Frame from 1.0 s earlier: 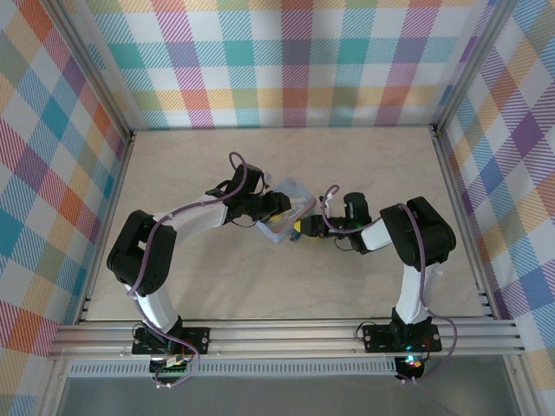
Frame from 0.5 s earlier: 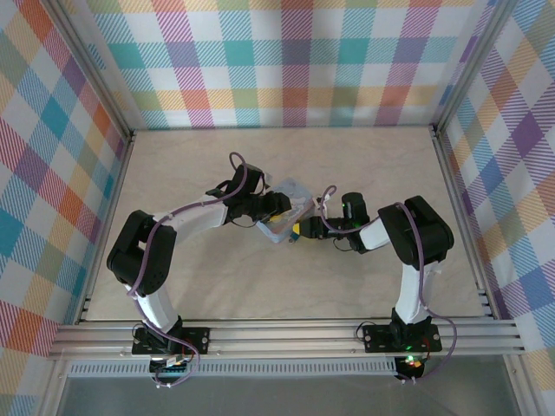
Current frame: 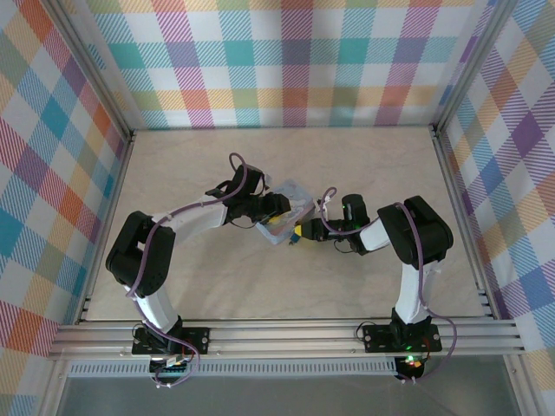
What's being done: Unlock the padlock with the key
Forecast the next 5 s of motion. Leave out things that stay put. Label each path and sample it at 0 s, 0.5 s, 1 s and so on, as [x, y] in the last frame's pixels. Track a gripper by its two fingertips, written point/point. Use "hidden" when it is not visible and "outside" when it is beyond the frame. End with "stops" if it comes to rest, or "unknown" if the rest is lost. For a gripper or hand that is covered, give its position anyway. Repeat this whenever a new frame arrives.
small blue padlock with key: [296, 237] [297, 237] [298, 236] [299, 233] [299, 230] [303, 223] [312, 230] [323, 252] [325, 270] stops
robot's left gripper: [281, 216]/[290, 211] [280, 216]/[290, 211] [280, 216]/[289, 211] [280, 217]/[290, 212] [280, 217]/[293, 211] [279, 217]/[296, 208] [263, 207]/[283, 198] [244, 196]/[267, 188] [239, 198]/[263, 190] [228, 194]/[254, 187] [195, 193]/[227, 186]
robot's right gripper: [295, 230]/[297, 230] [297, 231]/[297, 231] [299, 230]/[299, 230] [301, 226]/[301, 226] [302, 224]/[302, 224] [306, 215]/[306, 216] [315, 216]/[315, 216] [326, 245]/[326, 245] [327, 263]/[327, 263] [327, 248]/[337, 251] [347, 222]/[377, 222]

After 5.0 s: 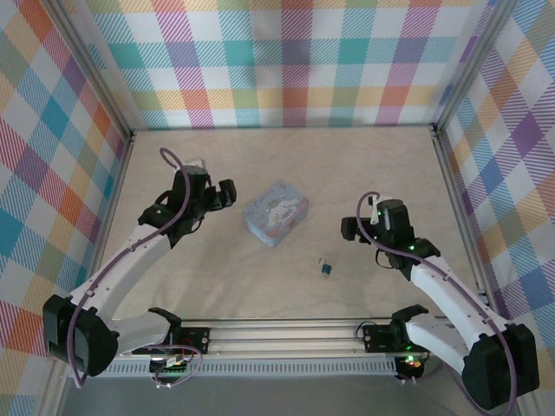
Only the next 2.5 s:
robot's left gripper: [194, 193]/[226, 186] [154, 211]/[181, 194] [144, 220]/[173, 204] [149, 219]/[178, 206] [167, 210]/[196, 203] [173, 208]/[202, 204]
robot's right gripper: [347, 222]/[377, 222] [368, 221]/[399, 222] [361, 205]/[390, 203] [367, 197]/[395, 196] stops

